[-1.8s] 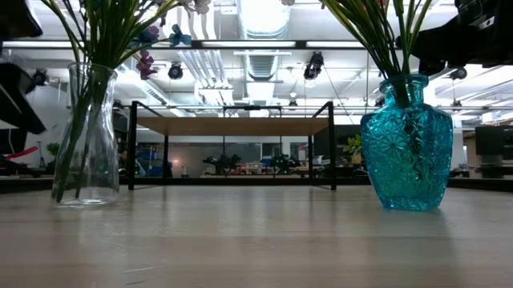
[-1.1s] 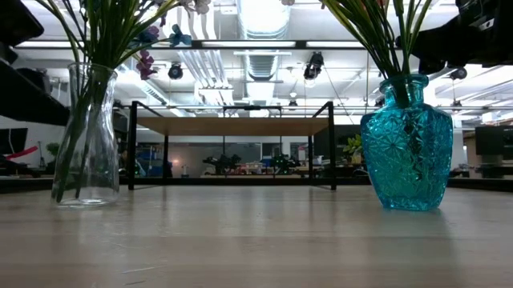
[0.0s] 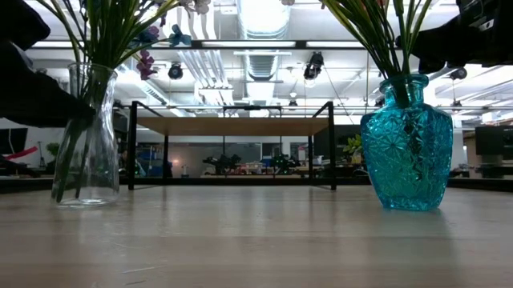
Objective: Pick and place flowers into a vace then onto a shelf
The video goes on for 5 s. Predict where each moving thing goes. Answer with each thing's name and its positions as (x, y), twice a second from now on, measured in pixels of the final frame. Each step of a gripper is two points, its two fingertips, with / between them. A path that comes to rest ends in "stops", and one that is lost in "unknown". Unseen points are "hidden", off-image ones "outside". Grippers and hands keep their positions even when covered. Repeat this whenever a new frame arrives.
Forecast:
clear glass flower vase: (88, 134) (95, 134) (108, 117) (127, 91) (167, 45) (190, 51) (187, 75) (188, 82) (189, 86) stops
robot's left gripper: (102, 119)/(91, 110) (110, 119)/(106, 114) (113, 115)/(112, 112) (135, 66)/(137, 60) (167, 16)/(176, 10) (189, 34)/(198, 33) (184, 62)/(194, 62) (182, 71)/(193, 71) (184, 79)/(196, 79) (181, 80)/(198, 80) (169, 68)/(187, 68)

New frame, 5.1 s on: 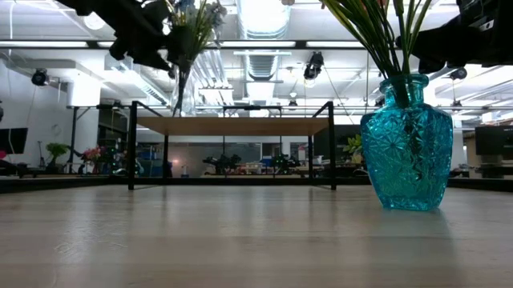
robot's left gripper: (168, 64)/(185, 64) (168, 61)/(184, 61) (168, 33)/(177, 26) (163, 17)/(160, 11) (154, 22)/(154, 22) (131, 23)/(131, 23) (121, 26)/(121, 26) (121, 28)/(121, 28) (122, 36)/(122, 36) stops
robot's right gripper: (396, 42)/(396, 42) (396, 42)/(396, 42) (396, 42)/(396, 42) (396, 42)/(396, 42) (396, 43)/(396, 43) (392, 51)/(390, 53) (420, 57)/(395, 77) (457, 72)/(412, 98) (436, 74)/(394, 99) (404, 86)/(366, 108) (399, 92)/(361, 113)

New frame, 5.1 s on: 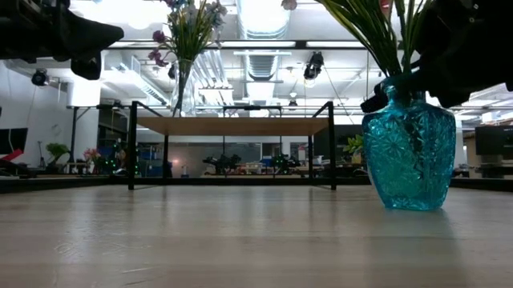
blue glass flower vase: (409, 145) (391, 127) (361, 98) (297, 47) (281, 73) (269, 94) stops
robot's left gripper: (122, 38)/(122, 38) (122, 38)/(122, 38) (122, 38)/(122, 38) (122, 38)/(122, 38) (122, 38)/(122, 38) (122, 38)/(122, 38) (122, 38)/(122, 38) (122, 38)/(122, 38) (122, 38)/(122, 38) (122, 44)/(122, 44) (125, 59)/(125, 59)
robot's right gripper: (398, 86)/(362, 107) (390, 94)/(369, 106) (349, 54)/(335, 68) (285, 11)/(287, 19) (273, 51)/(277, 57) (256, 71)/(261, 77) (257, 68)/(263, 75) (267, 55)/(273, 64) (318, 42)/(318, 54) (377, 47)/(371, 62) (393, 67)/(387, 79)

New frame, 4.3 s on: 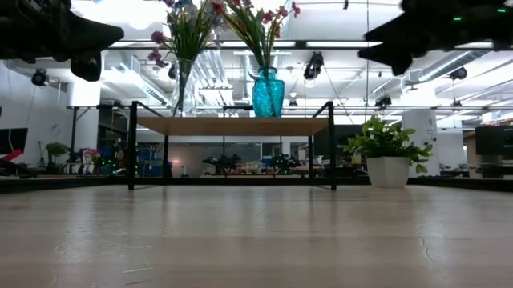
robot's left gripper: (122, 38)/(122, 38) (123, 49)/(123, 49) (133, 63)/(133, 63) (138, 65)/(138, 65) (130, 55)/(130, 55) (126, 64)/(126, 64) (127, 73)/(127, 73) stops
robot's right gripper: (360, 40)/(355, 54) (393, 56)/(385, 70) (393, 69)/(387, 80) (395, 73)/(389, 81) (395, 76)/(395, 76) (396, 84)/(396, 84) stops

